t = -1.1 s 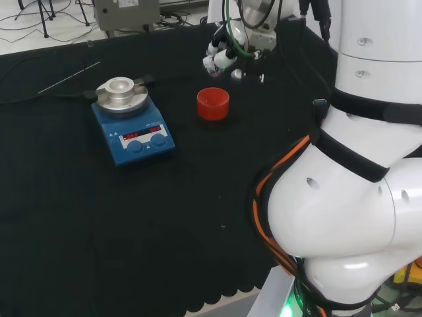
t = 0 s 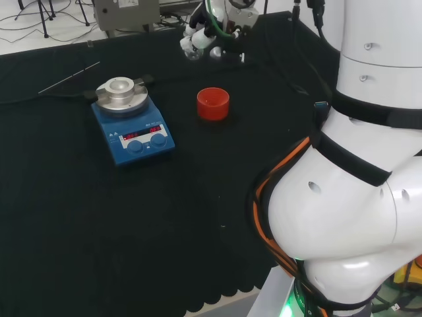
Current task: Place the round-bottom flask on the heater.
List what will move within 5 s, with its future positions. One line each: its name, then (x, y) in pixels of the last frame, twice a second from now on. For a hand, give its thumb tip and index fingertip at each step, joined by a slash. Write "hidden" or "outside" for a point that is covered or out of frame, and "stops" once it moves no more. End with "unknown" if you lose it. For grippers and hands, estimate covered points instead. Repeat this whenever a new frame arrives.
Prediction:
round-bottom glass flask: (192, 50) (173, 47) (159, 50) (147, 53) (134, 57) (126, 62) (119, 68) (118, 73) (118, 76) (118, 78) (119, 80)
five-fingered robot hand: (185, 44)/(189, 37) (165, 41)/(169, 34) (152, 43)/(155, 36) (139, 46)/(143, 39) (126, 50)/(130, 42) (118, 55)/(121, 48) (111, 61)/(114, 54) (110, 66)/(113, 59) (110, 69)/(114, 62) (111, 71)/(115, 63) (113, 72)/(116, 65)

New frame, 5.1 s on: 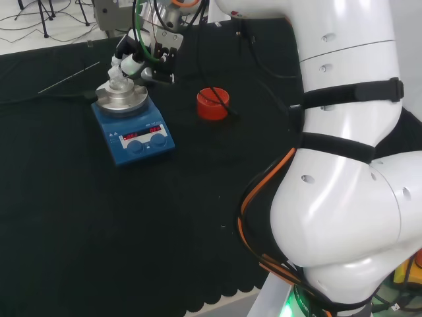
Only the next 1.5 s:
five-fingered robot hand: (113, 73)/(116, 65) (116, 70)/(119, 60) (118, 69)/(120, 55) (118, 63)/(120, 39)

